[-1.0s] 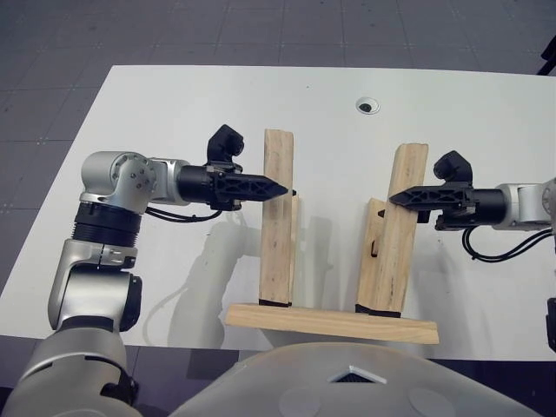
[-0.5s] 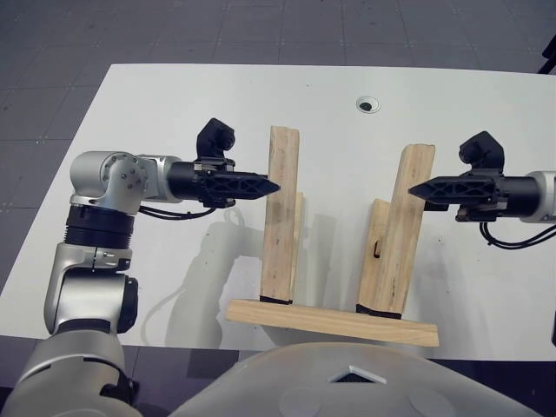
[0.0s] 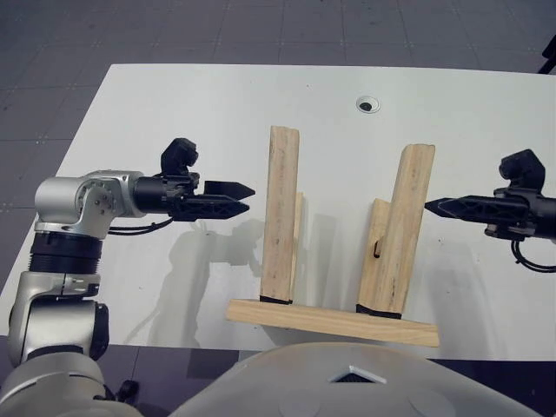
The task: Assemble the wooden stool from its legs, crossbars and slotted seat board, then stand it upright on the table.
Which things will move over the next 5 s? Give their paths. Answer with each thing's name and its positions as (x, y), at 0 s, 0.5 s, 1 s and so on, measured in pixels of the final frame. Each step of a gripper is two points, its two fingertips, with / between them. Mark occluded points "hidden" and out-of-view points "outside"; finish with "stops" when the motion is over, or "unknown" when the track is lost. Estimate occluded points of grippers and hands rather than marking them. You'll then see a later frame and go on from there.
wooden stool: (337, 247) (337, 247) (337, 247) (342, 246) (347, 248) (346, 245) (341, 235) (337, 225) (334, 217) (337, 208) (338, 183)
left gripper: (249, 208)/(255, 192) (250, 269)/(255, 226) (250, 331)/(255, 261) (267, 324)/(268, 254) (273, 330)/(276, 263) (276, 322)/(278, 267) (277, 307)/(280, 274) (274, 289)/(277, 264) (266, 268)/(270, 242) (258, 212)/(263, 202) (254, 145)/(260, 158)
right gripper: (436, 206)/(424, 205) (445, 271)/(437, 236) (454, 337)/(450, 268) (421, 365)/(417, 288) (395, 350)/(396, 279) (389, 342)/(391, 285) (390, 318)/(389, 283) (389, 300)/(387, 273) (388, 285)/(385, 259) (415, 241)/(406, 230) (429, 171)/(415, 184)

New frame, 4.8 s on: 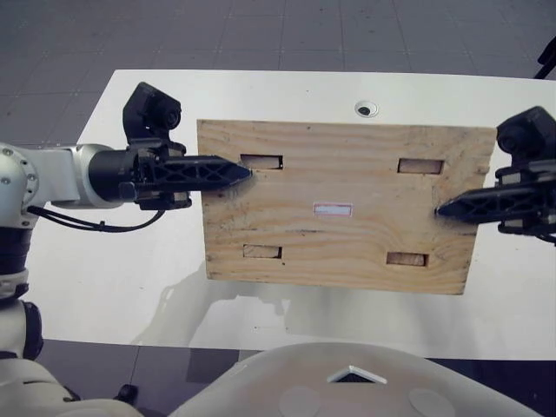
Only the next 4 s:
wooden stool: (340, 202) (335, 155) (341, 156) (354, 158) (360, 158) (360, 158) (362, 164) (357, 161) (350, 155)
left gripper: (252, 173)/(259, 175) (256, 103)/(261, 133) (275, 96)/(275, 124) (231, 80)/(252, 129) (168, 61)/(206, 98) (197, 54)/(207, 73) (220, 64)/(223, 81) (233, 81)/(236, 97) (242, 95)/(246, 111)
right gripper: (436, 210)/(421, 211) (418, 113)/(406, 142) (408, 97)/(400, 127) (437, 96)/(423, 143) (513, 24)/(472, 78) (374, 0)/(360, 11) (299, 93)/(339, 56) (379, 86)/(437, 63) (467, 55)/(533, 56)

